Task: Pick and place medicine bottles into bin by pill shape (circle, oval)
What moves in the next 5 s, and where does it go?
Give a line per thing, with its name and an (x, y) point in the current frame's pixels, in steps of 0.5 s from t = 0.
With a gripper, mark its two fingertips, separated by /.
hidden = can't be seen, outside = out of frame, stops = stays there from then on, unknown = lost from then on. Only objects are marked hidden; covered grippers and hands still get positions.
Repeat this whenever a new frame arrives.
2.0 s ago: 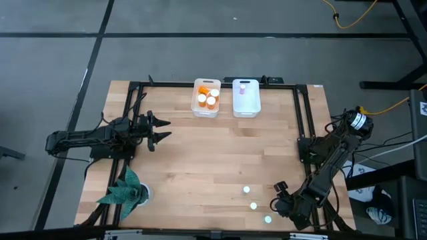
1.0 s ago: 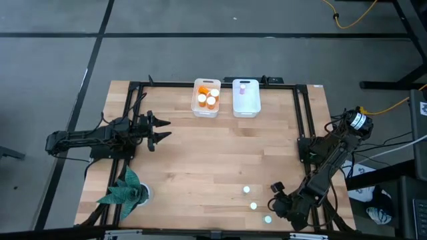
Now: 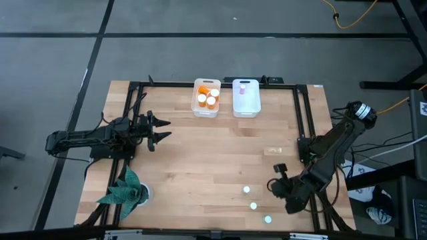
robot's right gripper: (273, 191)/(273, 191) (268, 160)/(268, 160) (267, 158)/(269, 153) (272, 144)/(279, 135) (283, 153)/(285, 142) (280, 156)/(281, 145) (282, 154)/(283, 146) (279, 155)/(281, 146) (277, 154)/(278, 149) (281, 154)/(282, 150) (275, 165)/(275, 160)

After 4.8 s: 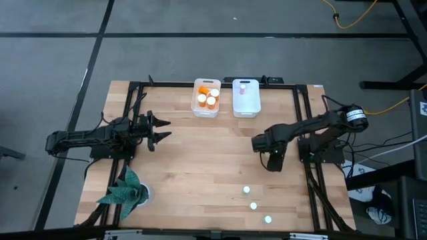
robot's right gripper: (277, 159)/(278, 155) (275, 169)/(275, 164) (268, 174)/(268, 169) (264, 174)/(265, 169) (264, 172)/(264, 168) (264, 172)/(264, 167) (264, 173)/(264, 167) (264, 173)/(265, 168) (266, 177)/(267, 169) (267, 182)/(268, 172) (264, 181)/(265, 171)

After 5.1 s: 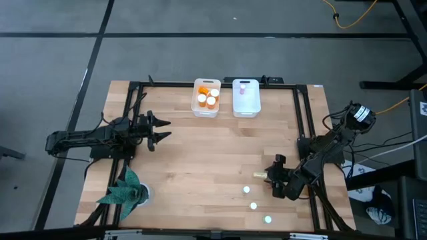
robot's right gripper: (264, 181)/(265, 171) (264, 179)/(265, 173) (266, 176)/(267, 171) (279, 182)/(279, 178) (296, 187)/(298, 183) (300, 191)/(302, 187) (297, 192)/(300, 187) (296, 191)/(299, 186) (295, 187)/(298, 182) (294, 185)/(296, 179) (302, 192)/(305, 186)

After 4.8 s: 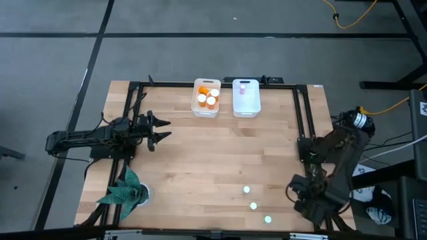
pale yellow medicine bottle: hidden hidden hidden (300, 194) (300, 193) (297, 190) (294, 187) (292, 187) hidden hidden hidden
robot's right gripper: (301, 191)/(304, 185) (299, 190)/(302, 184) (298, 195)/(303, 182) (298, 194)/(303, 181) (298, 195)/(302, 182) (297, 193)/(300, 180) (290, 190)/(293, 178) (292, 189)/(295, 180) (291, 188)/(292, 184) (276, 169)/(276, 165) (252, 129)/(253, 125)

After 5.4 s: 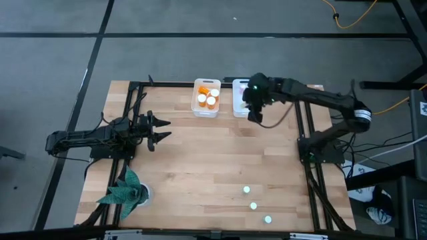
pale yellow medicine bottle: (246, 105) hidden hidden hidden hidden hidden hidden (250, 95) stops
robot's right gripper: (246, 107)/(247, 103) (249, 97)/(250, 94) (249, 97)/(250, 94) (250, 97)/(251, 94) (249, 97)/(251, 92) (251, 94)/(255, 90) (258, 122)/(261, 115) (284, 157)/(288, 150) (281, 171)/(285, 165) (272, 185)/(276, 179) (269, 188)/(273, 179)

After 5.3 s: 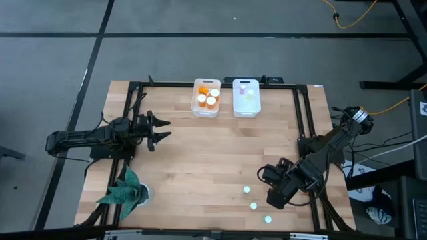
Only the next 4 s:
robot's right gripper: (268, 192)/(273, 179) (272, 195)/(276, 182) (276, 192)/(279, 179) (276, 198)/(277, 184) (277, 212)/(276, 197) (276, 222)/(273, 207) (274, 221)/(271, 206) (273, 223)/(270, 208) (273, 224)/(268, 209)

